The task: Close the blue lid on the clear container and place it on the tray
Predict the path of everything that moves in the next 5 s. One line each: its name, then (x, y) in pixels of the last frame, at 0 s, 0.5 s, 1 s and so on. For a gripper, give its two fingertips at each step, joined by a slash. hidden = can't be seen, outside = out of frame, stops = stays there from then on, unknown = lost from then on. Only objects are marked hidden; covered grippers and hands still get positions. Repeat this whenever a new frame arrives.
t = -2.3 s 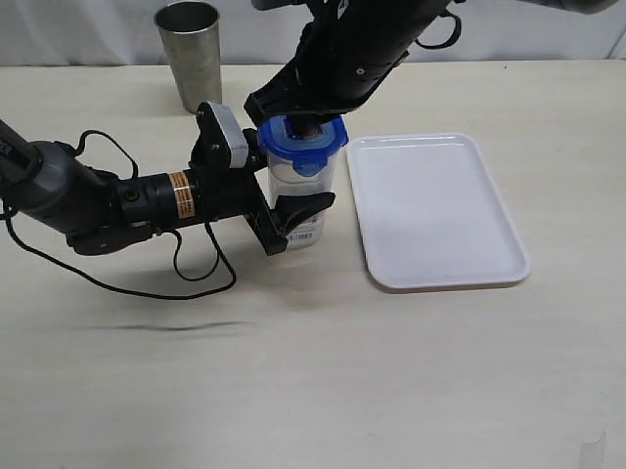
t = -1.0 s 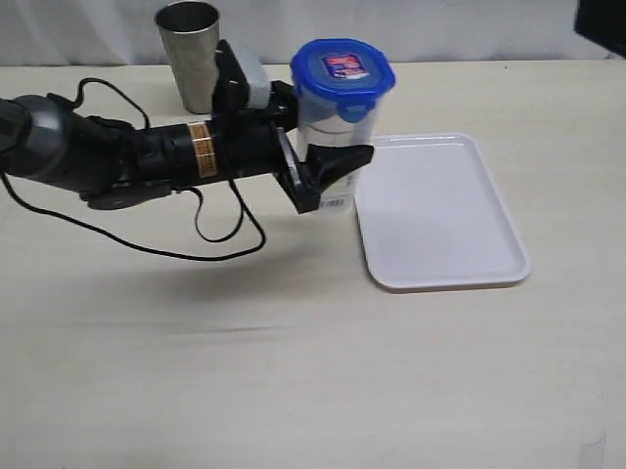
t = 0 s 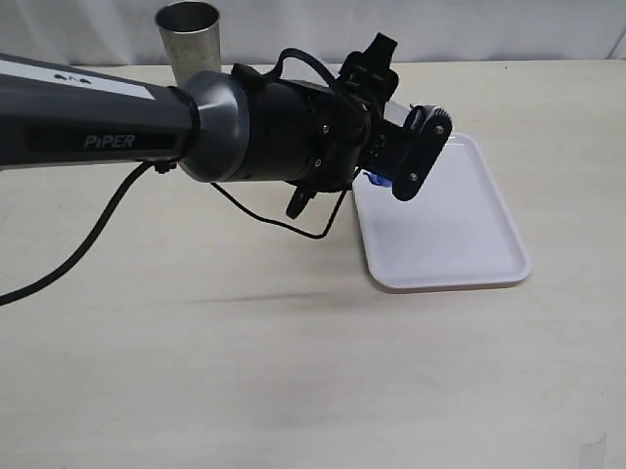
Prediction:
clear container with blue lid: (372, 142) (383, 105) (403, 79) (463, 96) (494, 124) (483, 146) (485, 148) (494, 165) (492, 166) (488, 168) (481, 171)
robot's left gripper: (375, 91)/(344, 148) (400, 78)/(357, 129) (414, 61)/(363, 108) (466, 97)/(472, 166) (498, 114)/(538, 158) (478, 144)/(513, 188) (476, 126)/(514, 166) (493, 154)/(524, 200) (491, 154)/(522, 200) stops

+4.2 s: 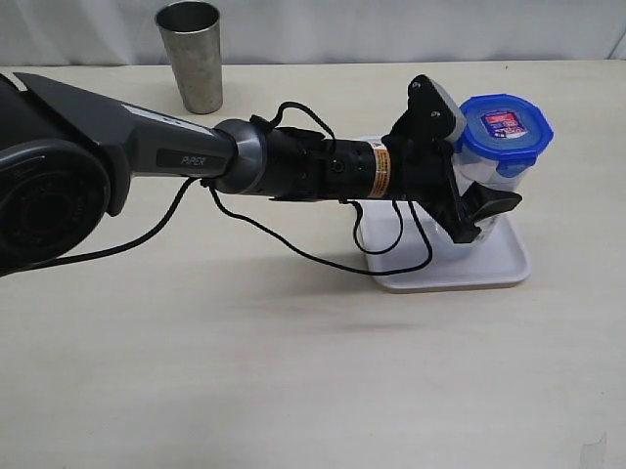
clear container with blue lid: (492, 166) (485, 169) (478, 172) (476, 175) (473, 174) (471, 173) (468, 172) (463, 171) stops
robot's left gripper: (491, 154)/(522, 200) (491, 154)/(521, 200) (478, 156)/(509, 201) (472, 149)/(515, 205) (456, 154)/(496, 211) (451, 156)/(495, 217) (426, 169)/(462, 233) (395, 170)/(433, 218) (365, 164)/(390, 191) (331, 135)/(351, 156) (168, 38)/(237, 94)

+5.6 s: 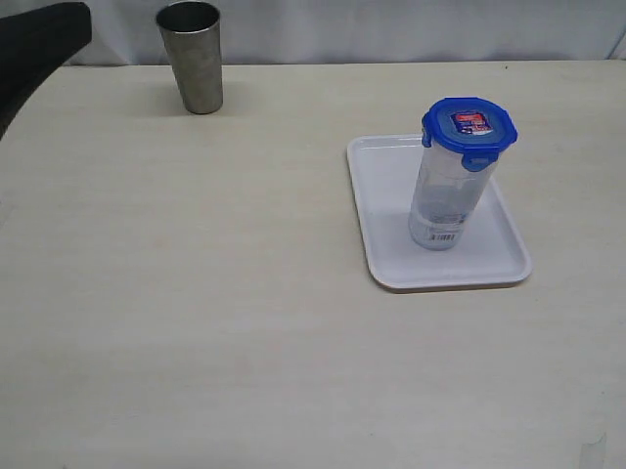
robot's left gripper: outside/(90, 27) outside/(87, 25) outside/(87, 25) outside outside outside outside outside outside outside outside

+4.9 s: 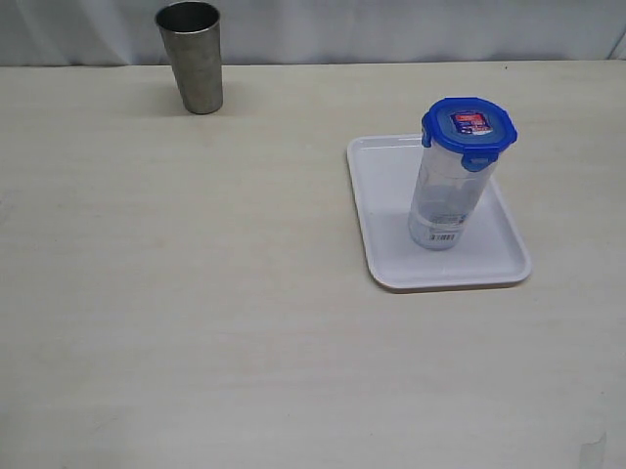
robot's right gripper: outside outside outside outside outside outside outside outside outside (602, 313)/(606, 311) (587, 314)/(591, 312)

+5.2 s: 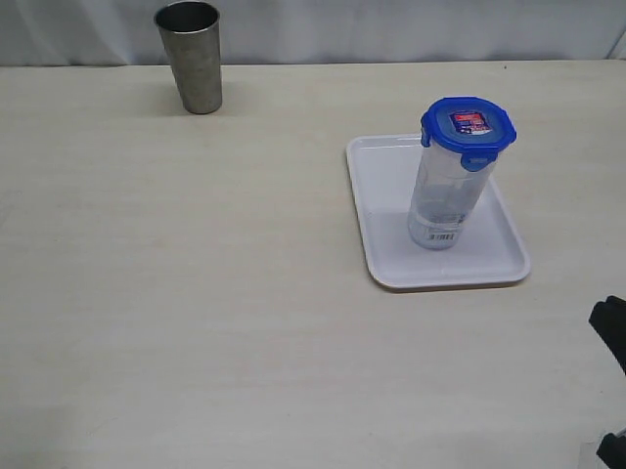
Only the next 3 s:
robot's right gripper: (589, 313)/(594, 310) outside outside outside outside stops

